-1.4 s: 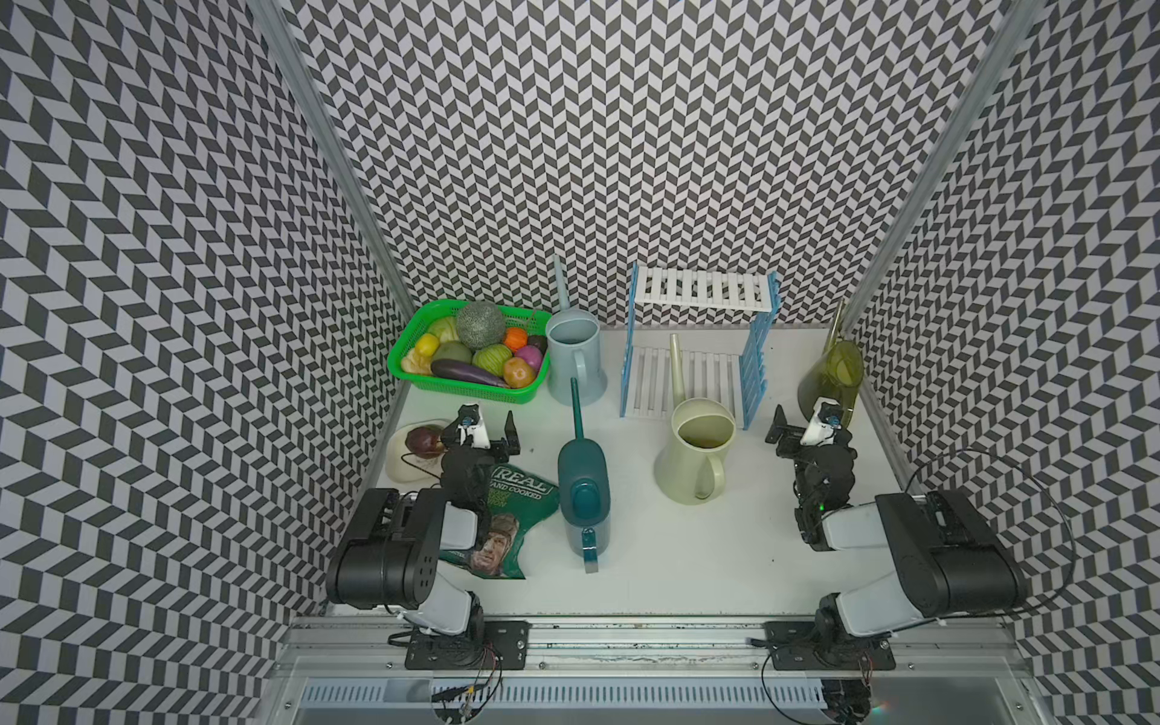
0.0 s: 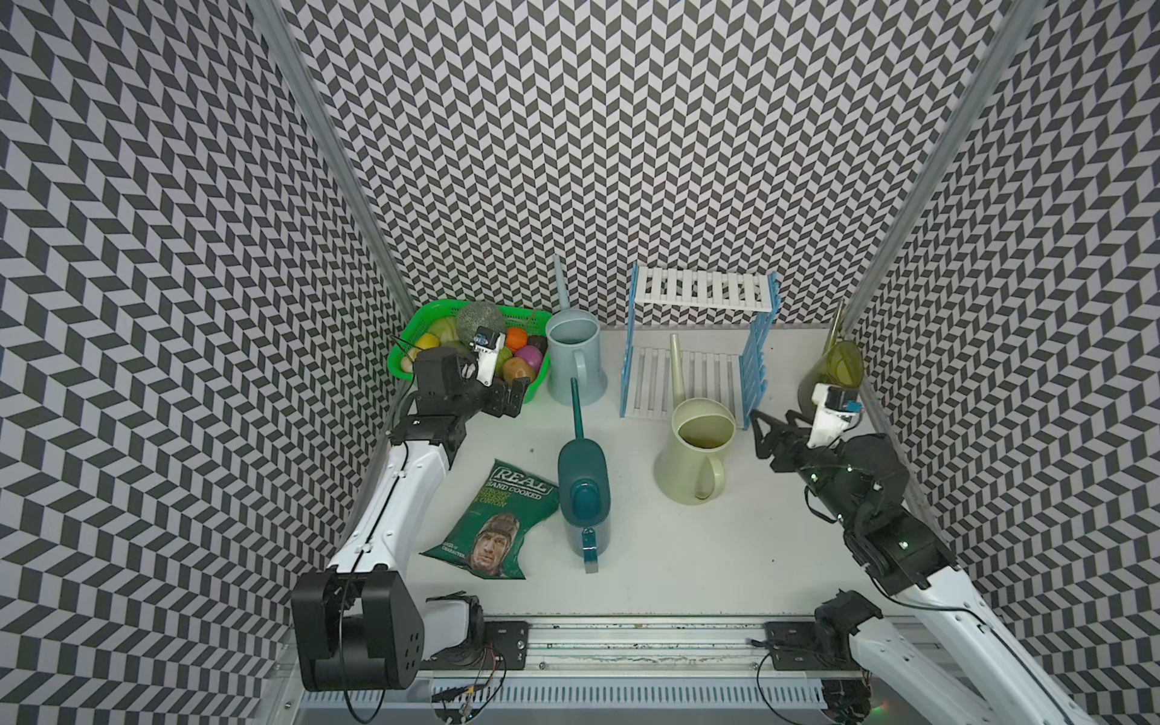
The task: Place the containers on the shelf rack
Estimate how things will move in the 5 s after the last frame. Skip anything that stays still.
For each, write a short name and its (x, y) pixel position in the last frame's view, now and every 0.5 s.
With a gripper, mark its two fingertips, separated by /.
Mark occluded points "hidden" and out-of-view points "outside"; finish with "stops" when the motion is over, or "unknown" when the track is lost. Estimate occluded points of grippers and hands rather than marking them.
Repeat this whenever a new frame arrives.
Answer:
pale green watering can: (694, 448) (691, 441) (688, 434) (685, 431) (685, 426) (687, 417) (690, 408) (698, 394) (707, 380) (716, 365) (716, 364)
robot's left gripper: (485, 365)/(528, 380) (499, 379)/(539, 396) (502, 380)/(541, 399) (504, 384)/(542, 402) (505, 386)/(543, 405) (507, 388)/(544, 407) (507, 388)/(545, 407) (509, 388)/(546, 407) stops
robot's right gripper: (752, 412)/(786, 413) (674, 496)/(718, 485) (682, 484)/(726, 479) (686, 464)/(700, 463) (692, 463)/(702, 463) (697, 450)/(707, 449) (696, 434)/(706, 433) (700, 403)/(711, 404) (705, 387)/(715, 388) (711, 380)/(721, 381) (704, 377)/(731, 381)

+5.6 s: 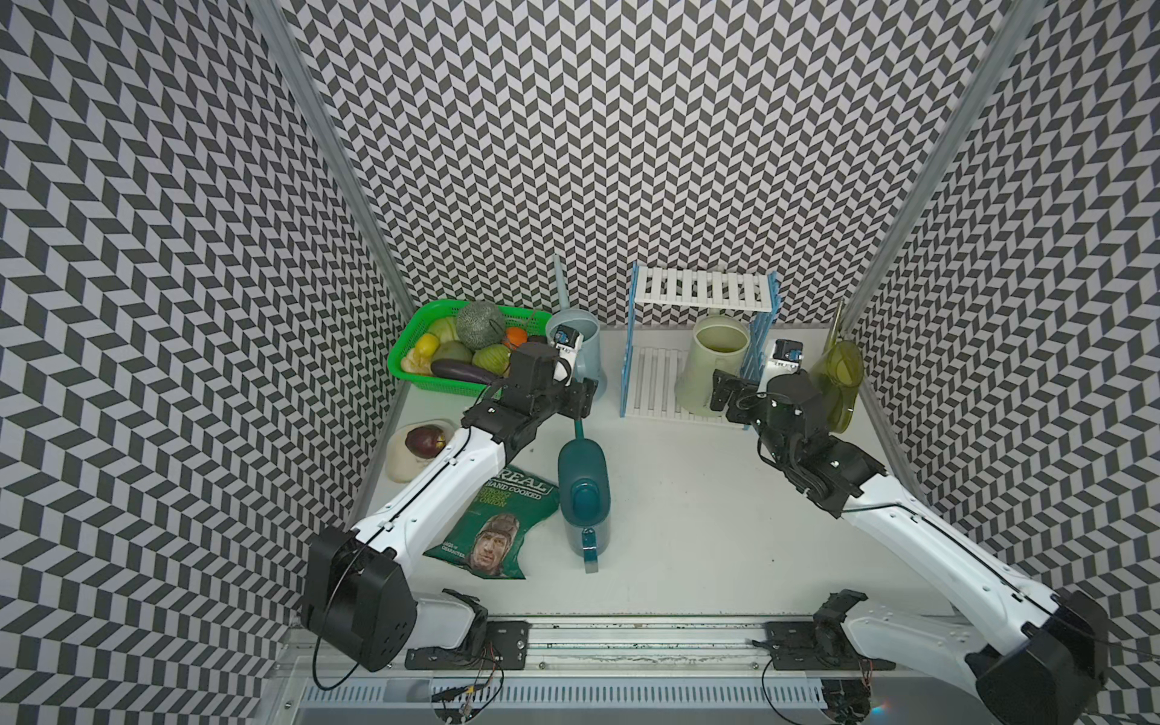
light blue watering can: (575, 350) (575, 350) (575, 348) (576, 349) (577, 349) (578, 350) (578, 348) (578, 339) (578, 324) (577, 288) (609, 243)
robot's left gripper: (562, 372)/(595, 383) (585, 360)/(608, 362) (581, 367)/(605, 370) (562, 343)/(598, 350) (556, 358)/(585, 362) (562, 361)/(580, 364) (565, 358)/(573, 360) (562, 357)/(571, 358) (556, 341)/(565, 342) (544, 309)/(554, 310) (573, 268)/(585, 271)
robot's right gripper: (716, 372)/(765, 380) (727, 381)/(777, 389) (728, 385)/(777, 393) (728, 388)/(777, 396) (727, 391)/(776, 398) (726, 395)/(775, 403) (729, 396)/(777, 404) (730, 396)/(779, 403) (732, 396)/(780, 404) (734, 399)/(783, 406) (746, 395)/(796, 403)

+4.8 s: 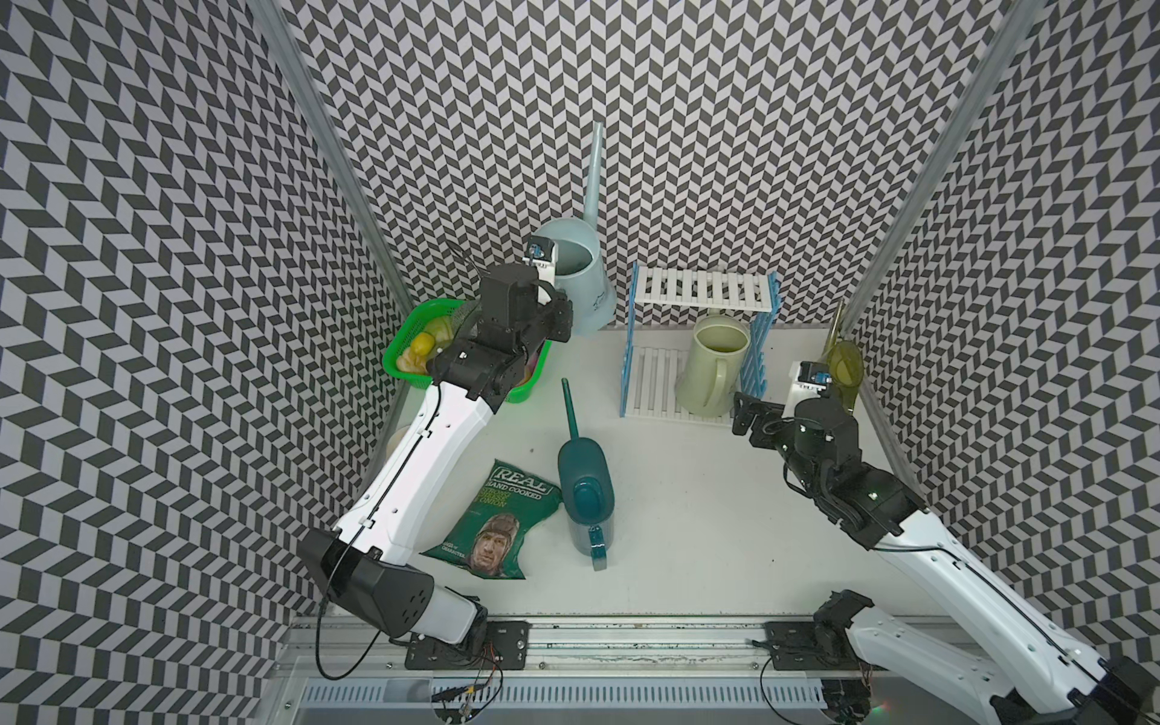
pale green watering can: (714, 366) (714, 366) (714, 366) (712, 370) (709, 375) (707, 379) (704, 382) stops
light blue watering can: (576, 266) (658, 208) (676, 241) (675, 241) (674, 241) (672, 241) (666, 246) (660, 252) (666, 258) (676, 264) (675, 262)
blue and white shelf rack: (698, 343) (698, 343) (698, 343) (696, 347) (694, 351) (692, 355) (689, 359) stops
robot's left gripper: (553, 291)/(564, 293) (617, 244)/(629, 248) (640, 265)/(651, 269) (642, 272)/(652, 275) (641, 266)/(652, 270) (640, 263)/(651, 266) (637, 281)/(648, 283) stops
robot's right gripper: (737, 395)/(788, 403) (753, 392)/(799, 399) (757, 389)/(788, 392) (750, 381)/(768, 382) (755, 385)/(761, 385) (750, 397)/(755, 398) (746, 405)/(751, 405) stops

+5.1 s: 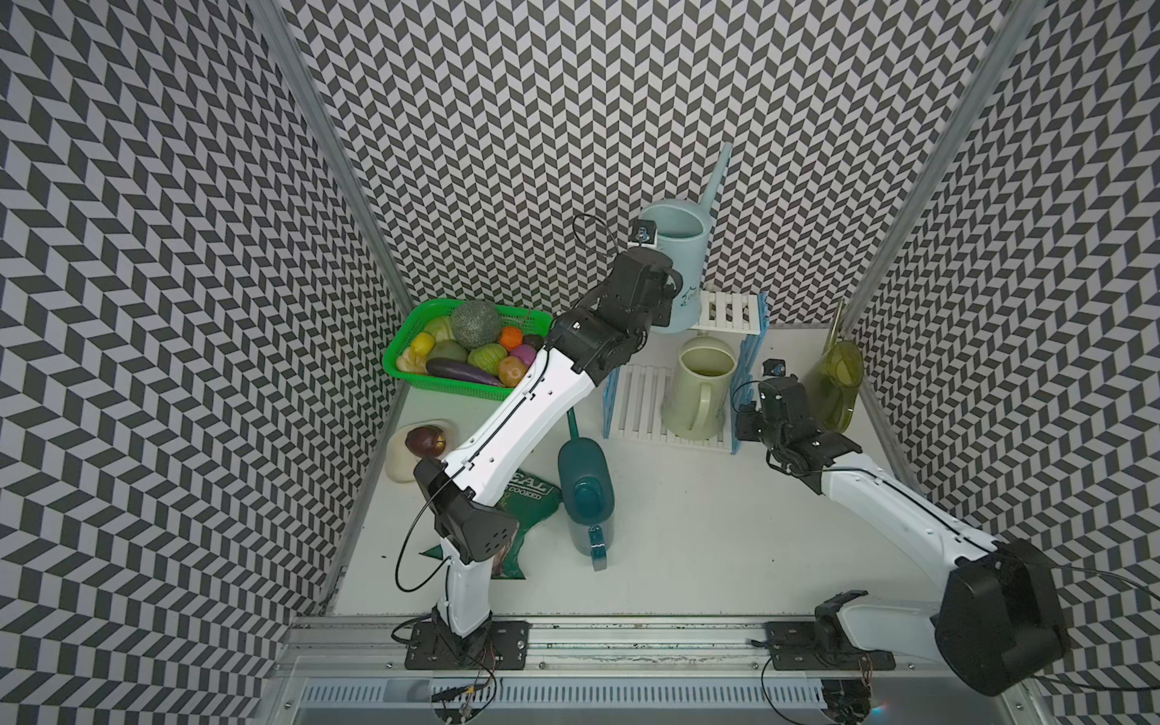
robot's left gripper: (639, 279)/(650, 280) (637, 280)/(648, 281) (637, 287)/(655, 287) (647, 292)/(665, 292) (653, 295)/(672, 295) (648, 299)/(679, 300) (632, 311)/(676, 317) (610, 323)/(664, 341) (567, 355)/(617, 374) (583, 365)/(627, 387) (586, 368)/(628, 391)
robot's right gripper: (744, 408)/(749, 408) (745, 408)/(749, 409) (745, 409)/(749, 409) (745, 409)/(750, 410) (745, 409)/(750, 410) (740, 399)/(758, 401) (746, 389)/(780, 393) (771, 391)/(822, 402) (825, 402)/(874, 424) (814, 403)/(853, 417) (822, 406)/(840, 412)

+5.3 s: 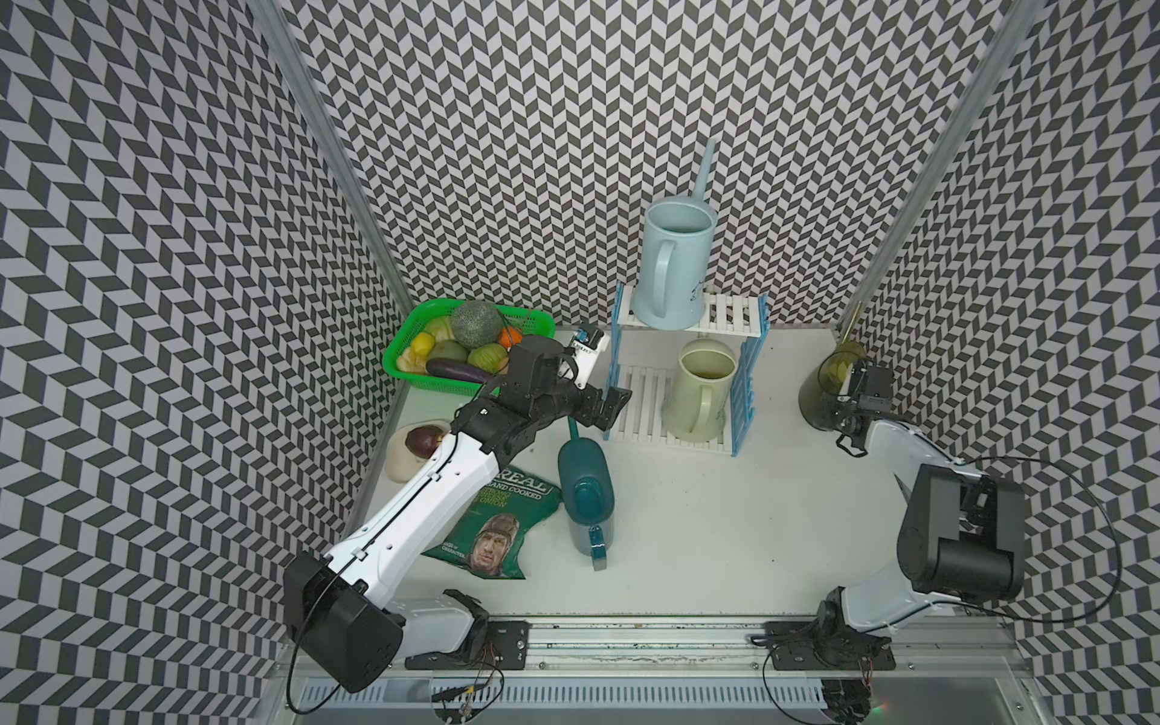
translucent olive watering can: (834, 382) (824, 340) (817, 268) (780, 276) (763, 278) (753, 278) (746, 279) (743, 280) stops
robot's right gripper: (826, 406)/(838, 410) (839, 384)/(852, 388) (814, 324)/(829, 326) (771, 329)/(785, 331) (747, 313)/(762, 316) (742, 318)/(757, 320) (740, 319)/(754, 321) (737, 320)/(751, 322) (739, 306)/(759, 309) stops

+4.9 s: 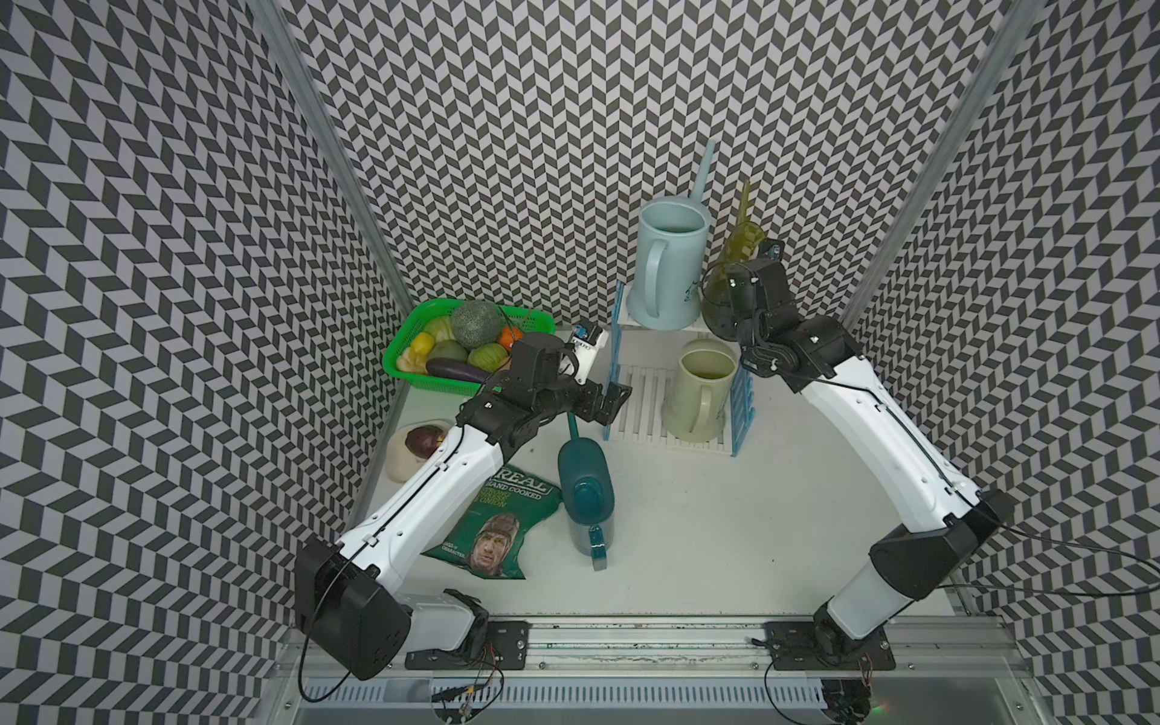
dark teal watering can: (587, 488) (587, 488) (587, 488) (587, 488) (587, 488) (586, 484) (580, 464) (578, 439) (580, 432) stops
robot's left gripper: (590, 369)/(631, 391) (590, 369)/(631, 391) (583, 373)/(624, 398) (561, 425)/(603, 449) (551, 494)/(585, 504) (558, 482)/(581, 487) (551, 458)/(571, 462) (551, 430)/(570, 433) (548, 413)/(577, 417) (536, 406)/(572, 413) (530, 438)/(569, 449)
robot's right gripper: (735, 300)/(753, 303) (726, 301)/(750, 306) (747, 293)/(788, 302) (768, 362)/(827, 373) (768, 384)/(825, 396) stops

